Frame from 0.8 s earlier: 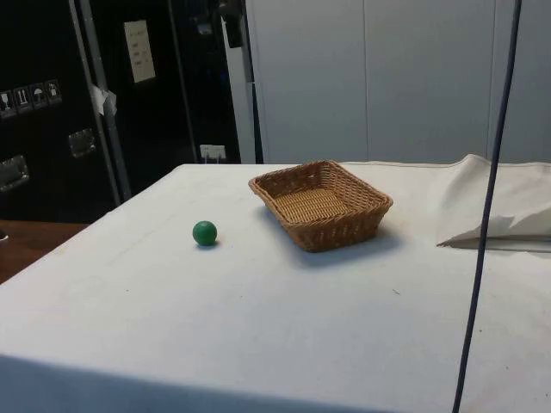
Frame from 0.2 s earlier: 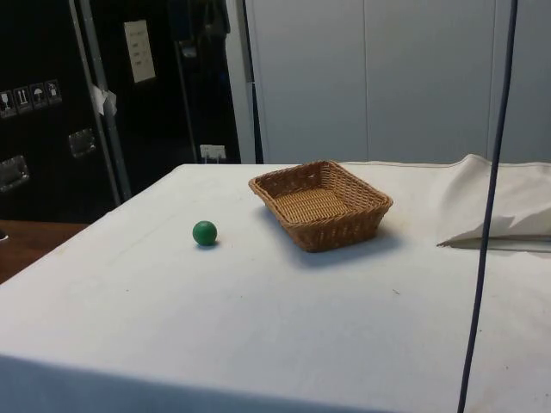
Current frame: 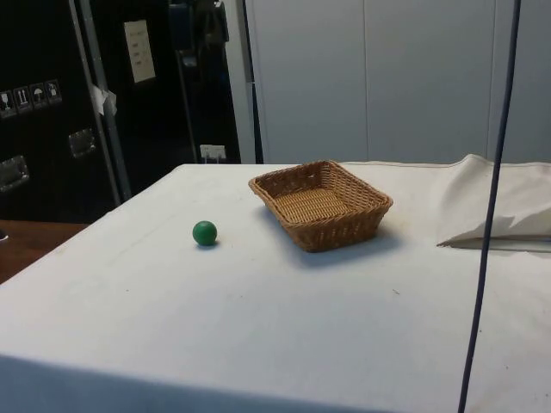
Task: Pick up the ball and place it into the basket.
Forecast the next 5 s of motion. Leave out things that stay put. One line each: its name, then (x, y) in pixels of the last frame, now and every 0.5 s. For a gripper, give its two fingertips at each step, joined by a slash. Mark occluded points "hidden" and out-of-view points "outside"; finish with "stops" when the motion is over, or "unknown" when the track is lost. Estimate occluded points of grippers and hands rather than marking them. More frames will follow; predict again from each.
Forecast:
green ball: (205, 233) (205, 233) (205, 233) (205, 233) (205, 233) (205, 233) (205, 233) (204, 235) (201, 225) (197, 198) (198, 167)
robot gripper: (192, 79)/(218, 71) (196, 108)/(220, 96) (192, 142)/(214, 128) (189, 176)/(208, 160) (188, 205)/(208, 187) (188, 229)/(208, 209) (189, 242)/(210, 222) (194, 242)/(207, 229) (193, 232)/(204, 220) (189, 205)/(201, 193) (189, 173)/(202, 162)

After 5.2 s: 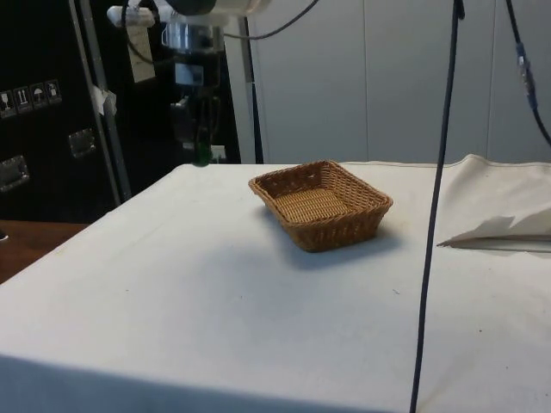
green ball: (200, 154) (220, 132) (250, 130) (281, 141) (306, 160) (314, 186) (316, 208) (315, 219) (312, 225) stops
robot gripper: (190, 159)/(204, 150) (211, 134)/(225, 127) (242, 134)/(255, 126) (276, 146)/(285, 136) (301, 166)/(309, 156) (309, 192)/(316, 180) (309, 211)/(319, 197) (302, 205)/(316, 188) (296, 191)/(311, 175) (280, 166)/(298, 154) (258, 151)/(276, 139)

